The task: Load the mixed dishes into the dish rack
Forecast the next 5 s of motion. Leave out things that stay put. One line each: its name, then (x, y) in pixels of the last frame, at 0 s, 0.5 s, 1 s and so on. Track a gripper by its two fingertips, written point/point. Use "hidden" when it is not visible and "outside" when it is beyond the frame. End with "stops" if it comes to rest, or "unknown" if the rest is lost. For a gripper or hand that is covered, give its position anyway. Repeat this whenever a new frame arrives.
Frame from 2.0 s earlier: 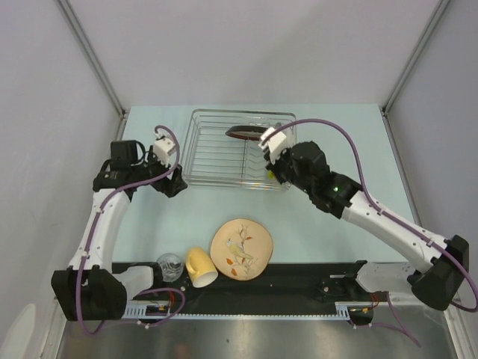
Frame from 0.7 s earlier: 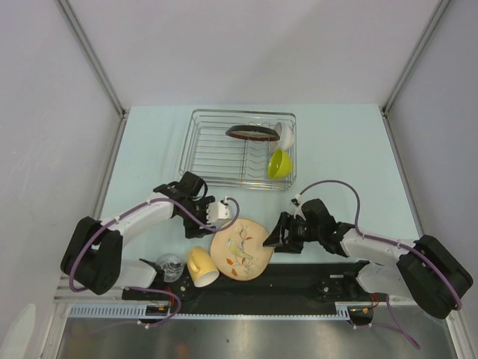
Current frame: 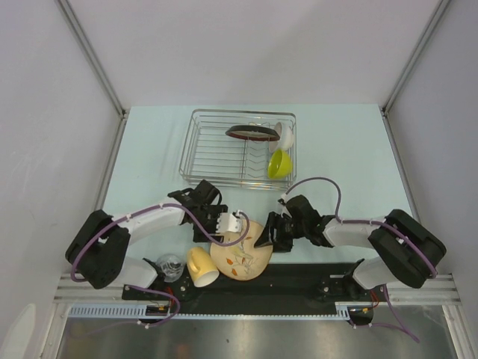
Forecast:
beige floral plate: (241, 249) (243, 245) (243, 242) (248, 247) (259, 223) (260, 163) hidden hidden hidden hidden hidden
yellow mug: (201, 267) (202, 266) (203, 267) (204, 266) (215, 258) (227, 247) stops
robot's left gripper: (213, 222)/(210, 241) (213, 225)/(210, 244) (213, 230)/(210, 248) (219, 220)/(217, 239) (194, 170)/(202, 190) (182, 180)/(193, 198) (179, 183)/(190, 201) stops
robot's right gripper: (255, 245)/(265, 250) (255, 231)/(264, 235) (253, 228)/(256, 230) (259, 231)/(260, 232) (271, 208)/(272, 208) (270, 145)/(272, 145) (250, 133)/(251, 132) (248, 136)/(248, 134) (246, 141)/(246, 140) (244, 146)/(244, 145) (247, 147)/(247, 146)

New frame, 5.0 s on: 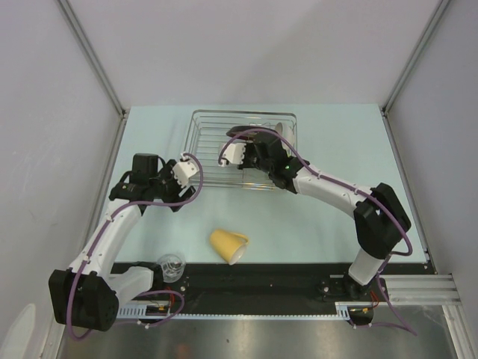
yellow mug: (229, 245) (229, 245) (229, 245) (229, 245) (229, 245) (229, 245) (224, 242) (225, 238) (227, 236) (230, 229) (215, 196)
robot's left gripper: (178, 183)/(189, 200) (178, 183)/(190, 200) (178, 182)/(189, 199) (176, 180)/(188, 197) (173, 182)/(185, 199) (175, 187)/(188, 203) (174, 188)/(187, 204) (172, 187)/(185, 203) (170, 187)/(183, 203) (174, 177)/(189, 194) (196, 169)/(204, 182)
robot's right gripper: (247, 147)/(247, 146) (262, 156)/(270, 141) (266, 151)/(280, 134) (263, 172)/(282, 152) (257, 241)/(269, 228) (240, 272)/(249, 259) (223, 265)/(232, 255) (225, 235)/(236, 228) (227, 239)/(230, 236) (229, 235)/(229, 235) (219, 197)/(219, 197)

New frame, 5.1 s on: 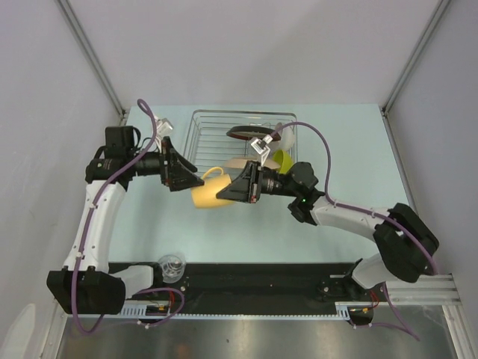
yellow mug: (212, 190) (213, 184) (212, 178) (207, 175) (204, 174) (203, 171) (200, 166) (194, 140) (203, 127) (208, 133) (208, 140)
robot's left gripper: (198, 170)/(204, 181) (199, 172)/(201, 182) (202, 181)/(201, 187) (203, 183)/(202, 187) (203, 184)/(203, 187) (203, 184)/(203, 187) (200, 175)/(200, 179) (184, 150)/(193, 155) (191, 128)/(205, 135) (195, 135)/(208, 144) (199, 143)/(211, 154)
robot's right gripper: (217, 194)/(217, 193) (216, 187)/(216, 187) (218, 178)/(217, 178) (212, 179)/(212, 178) (206, 178)/(206, 178) (207, 178)/(207, 177) (218, 173)/(216, 173) (254, 172)/(249, 168) (268, 175)/(265, 171) (276, 174)/(274, 172) (280, 178)/(278, 176)

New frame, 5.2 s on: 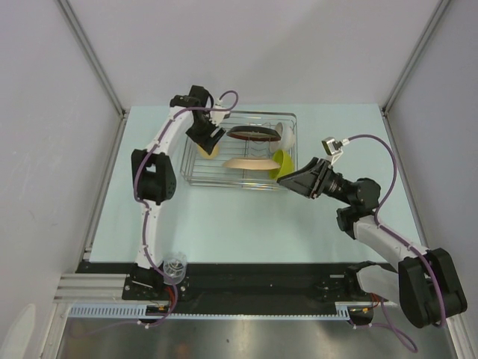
clear drinking glass: (174, 268) (174, 268) (174, 268) (173, 268) (172, 268) (172, 268) (172, 267) (172, 266) (177, 262) (185, 256) (220, 224)
robot's left gripper: (198, 142)/(210, 153) (197, 135)/(212, 149) (173, 140)/(191, 157) (138, 195)/(159, 205) (136, 193)/(157, 201) (136, 193)/(156, 201) (136, 193)/(156, 200) (138, 192)/(157, 199) (136, 185)/(157, 194) (136, 168)/(156, 182) (141, 175)/(159, 188)
robot's right gripper: (280, 180)/(278, 178) (281, 184)/(279, 181) (243, 211)/(247, 205) (195, 262)/(200, 250) (181, 270)/(187, 256) (180, 266)/(187, 252) (178, 255)/(183, 247) (179, 254)/(180, 251) (180, 253)/(181, 251) (204, 226)/(205, 225) (229, 213)/(229, 213)

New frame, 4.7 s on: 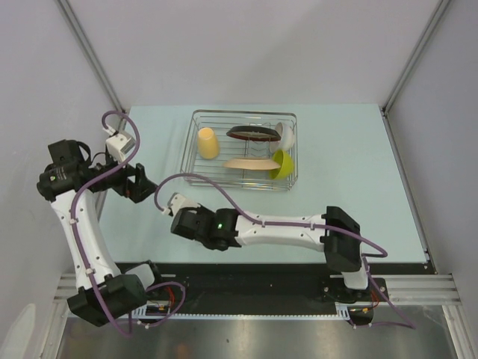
clear drinking glass: hidden (220, 224) (217, 232) (221, 200) (217, 195) (213, 191) (206, 194) (201, 193) (196, 180) (193, 162) (203, 151)
robot's left gripper: (139, 172)/(158, 186) (141, 175)/(159, 188) (141, 175)/(159, 188) (157, 174)/(169, 186) (186, 184)/(189, 199) (196, 194)/(197, 210) (200, 194)/(200, 212) (202, 192)/(201, 208) (201, 189)/(200, 200) (191, 160)/(192, 167) (198, 143)/(210, 150)
robot's right gripper: (211, 218)/(212, 218) (228, 215)/(228, 215) (225, 225)/(226, 224) (234, 198)/(235, 198) (222, 194)/(222, 194) (217, 189)/(217, 190) (211, 193)/(211, 193) (203, 197)/(203, 197) (203, 192)/(203, 193) (224, 183)/(229, 185) (265, 188)/(270, 188)

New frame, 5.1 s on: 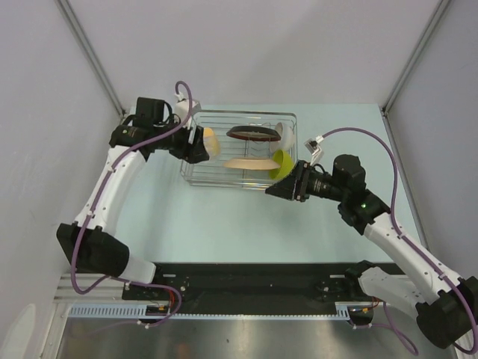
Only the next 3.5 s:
clear drinking glass: (205, 148) (199, 150) (202, 154) (205, 158) stops
robot's left gripper: (193, 149)/(208, 156) (185, 151)/(200, 159) (191, 155)/(205, 164) (196, 161)/(209, 169) (195, 159)/(212, 171) (192, 151)/(210, 164) (170, 152)/(193, 166) (168, 170)/(192, 182)
robot's right gripper: (266, 190)/(271, 190) (269, 196)/(274, 197) (273, 195)/(278, 196) (274, 195)/(278, 196) (274, 197)/(278, 198) (273, 198)/(280, 199) (279, 176)/(301, 176) (276, 176)/(300, 174)

